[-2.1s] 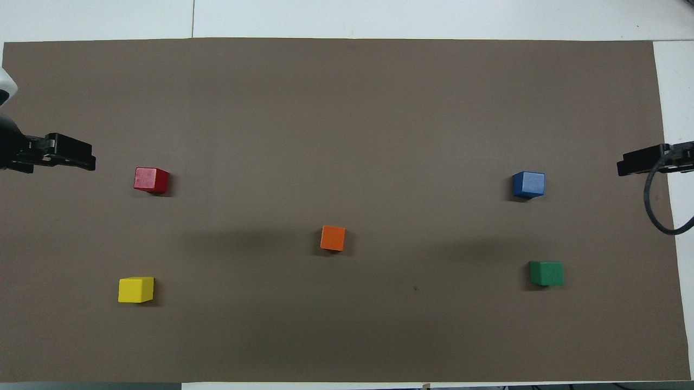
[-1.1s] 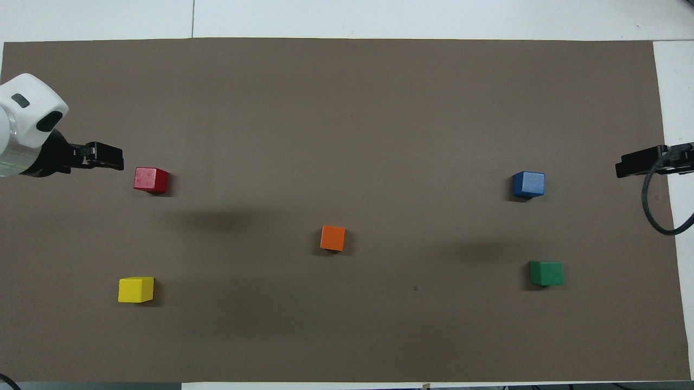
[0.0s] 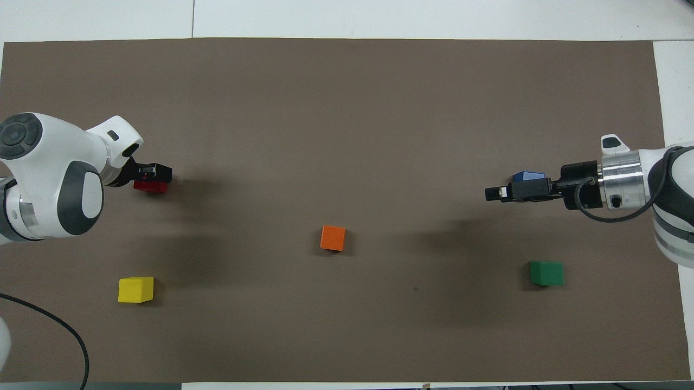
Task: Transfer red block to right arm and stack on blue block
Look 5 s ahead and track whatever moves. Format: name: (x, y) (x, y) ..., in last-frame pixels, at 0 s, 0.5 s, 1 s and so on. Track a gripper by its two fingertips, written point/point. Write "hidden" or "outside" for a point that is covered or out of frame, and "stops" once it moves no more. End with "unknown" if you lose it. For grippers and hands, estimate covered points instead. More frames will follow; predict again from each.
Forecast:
red block: (152, 180) (151, 180) (149, 182) (159, 211) (203, 222) (252, 205) (280, 196) (299, 193) (300, 204) (300, 203) (309, 197)
robot's left gripper: (165, 177)/(127, 177) (163, 179)/(138, 180) (160, 177)/(138, 182) (174, 199)/(150, 213) (224, 207)/(207, 235) (274, 180)/(275, 213) (298, 179)/(304, 211) (302, 184)/(309, 214) (302, 189)/(308, 220) (302, 187)/(307, 219) (262, 165)/(268, 223)
robot's right gripper: (501, 197)/(487, 195) (449, 194)/(452, 193) (403, 194)/(419, 190) (381, 208)/(415, 198) (361, 205)/(397, 192) (319, 198)/(350, 187) (302, 203)/(332, 192) (286, 207)/(318, 196) (287, 203)/(306, 195) (287, 202)/(306, 194) (290, 195)/(310, 188)

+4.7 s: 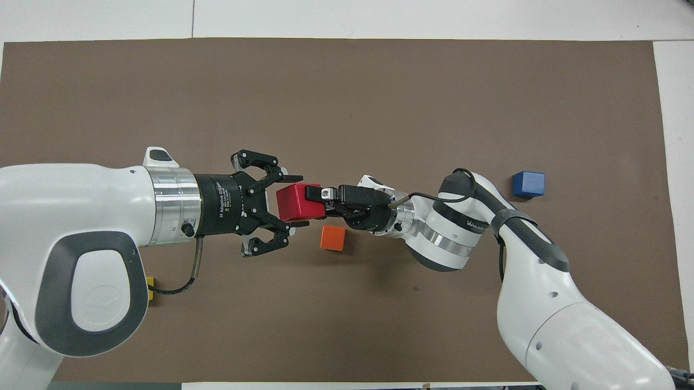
red block: (300, 203) (317, 193) (359, 191) (404, 193) (478, 190) (534, 180) (536, 166) (534, 170) (539, 172) stops
robot's left gripper: (298, 178)/(304, 220) (228, 166)/(228, 225) (146, 164)/(126, 215) (109, 178)/(66, 212) (112, 153)/(58, 173) (123, 177)/(67, 190) (115, 171)/(57, 179) (109, 165)/(51, 173) (109, 162)/(51, 171) (109, 162)/(51, 171) (115, 162)/(58, 171)
robot's right gripper: (287, 199)/(307, 192) (296, 190)/(314, 183) (348, 188)/(356, 184) (431, 189)/(427, 192) (516, 188)/(501, 195) (559, 168)/(534, 171) (548, 156)/(522, 157) (547, 163)/(522, 162) (549, 167)/(524, 166) (557, 170)/(525, 167) (568, 172)/(526, 168)

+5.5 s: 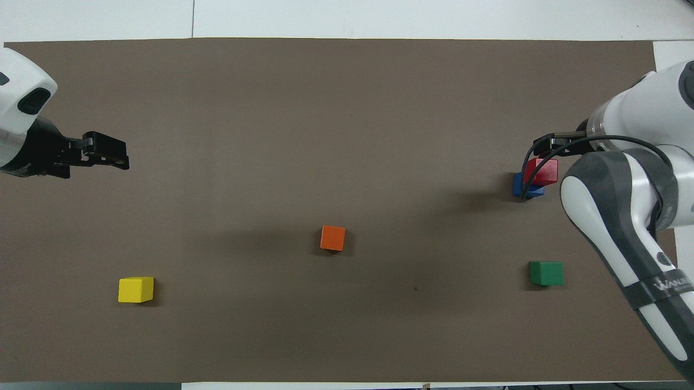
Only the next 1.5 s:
robot's right gripper: (592, 152)/(543, 152) (630, 158)/(577, 163) (667, 174)/(608, 178) (679, 188)/(619, 191)

